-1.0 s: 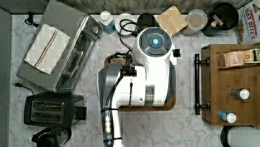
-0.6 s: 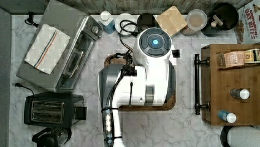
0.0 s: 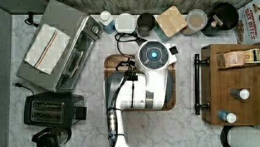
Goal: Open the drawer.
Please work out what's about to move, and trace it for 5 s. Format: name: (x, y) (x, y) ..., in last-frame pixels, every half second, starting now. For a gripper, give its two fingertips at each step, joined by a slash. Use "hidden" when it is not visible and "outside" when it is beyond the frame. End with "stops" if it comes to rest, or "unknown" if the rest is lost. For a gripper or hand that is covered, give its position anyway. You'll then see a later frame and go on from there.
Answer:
robot gripper: (140, 71)/(159, 66) (157, 78)/(174, 70) (181, 84)/(197, 76) (188, 86)/(204, 76) (189, 86)/(204, 76) (194, 89)/(209, 80) (192, 90)/(207, 81) (189, 89)/(204, 81) (188, 89)/(202, 81) (188, 89)/(202, 81) (194, 84)/(199, 81)

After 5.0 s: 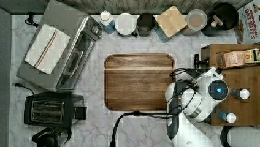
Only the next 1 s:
wooden drawer with black handle: (228, 84) (219, 84) (210, 84)
robot gripper: (194, 84)/(199, 81) (185, 83)/(190, 80) (175, 82)/(180, 79)

